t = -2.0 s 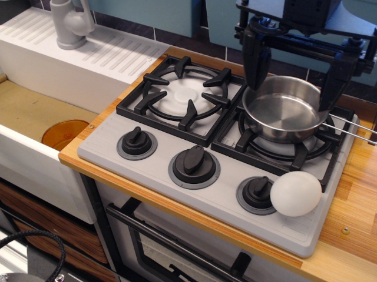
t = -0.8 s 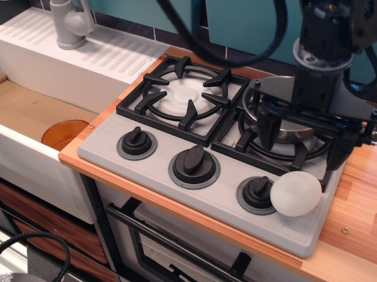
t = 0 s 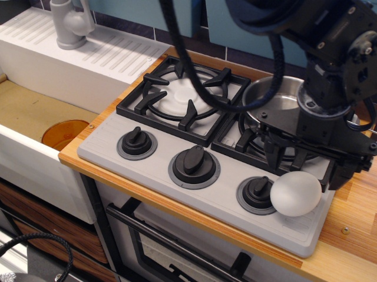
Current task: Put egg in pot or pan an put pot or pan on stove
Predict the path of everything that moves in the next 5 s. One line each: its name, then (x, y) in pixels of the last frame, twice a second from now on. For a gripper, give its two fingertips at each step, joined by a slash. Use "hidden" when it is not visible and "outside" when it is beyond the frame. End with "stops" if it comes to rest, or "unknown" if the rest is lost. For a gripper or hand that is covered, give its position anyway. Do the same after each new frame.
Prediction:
white egg: (296, 193) (304, 196) (306, 198) (308, 199) (308, 200) (308, 199) (325, 176) (323, 122) (308, 92) (299, 110) (303, 110)
black robot gripper: (274, 170)/(333, 190) (277, 186)/(336, 206) (279, 191)/(336, 213) (280, 196)/(334, 218) (279, 199)/(332, 219) (278, 198)/(331, 219) (291, 179)/(350, 199) (293, 125)/(348, 144) (283, 99)/(329, 113) (280, 101)/(328, 115) (291, 101)/(345, 117)

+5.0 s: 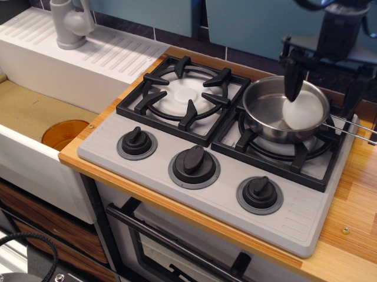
white egg: (303, 110) (300, 110) (297, 109) (298, 111) (298, 111) (298, 112) (309, 125) (339, 121) (319, 78) (258, 60) (213, 56)
small steel pot with wire handle: (286, 109) (286, 109) (286, 109) (286, 109) (286, 109) (288, 111) (304, 121) (323, 127) (297, 84) (240, 67) (200, 63)
black robot gripper: (291, 101)/(345, 117) (271, 89)/(321, 103) (252, 76)/(296, 89) (240, 89)/(281, 101) (232, 109)/(268, 121) (235, 110)/(260, 119) (255, 119)/(266, 122) (269, 117)/(283, 120) (244, 74)/(257, 76) (198, 60)/(208, 63) (166, 59)/(174, 62)

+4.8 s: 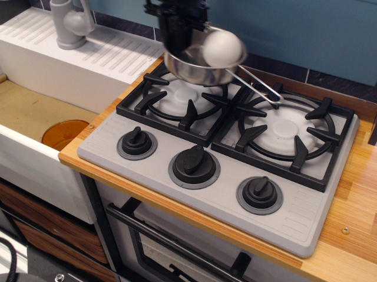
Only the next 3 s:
white egg: (222, 49) (200, 67) (188, 78) (190, 79) (187, 76) (182, 74) (180, 75)
small steel pot with wire handle: (206, 57) (192, 73) (184, 83) stops
black robot gripper: (170, 52)/(178, 55) (160, 70)/(168, 73) (148, 74)/(162, 80) (135, 59)/(164, 70) (156, 52)/(194, 64) (187, 50)/(232, 63) (207, 59)/(257, 74)

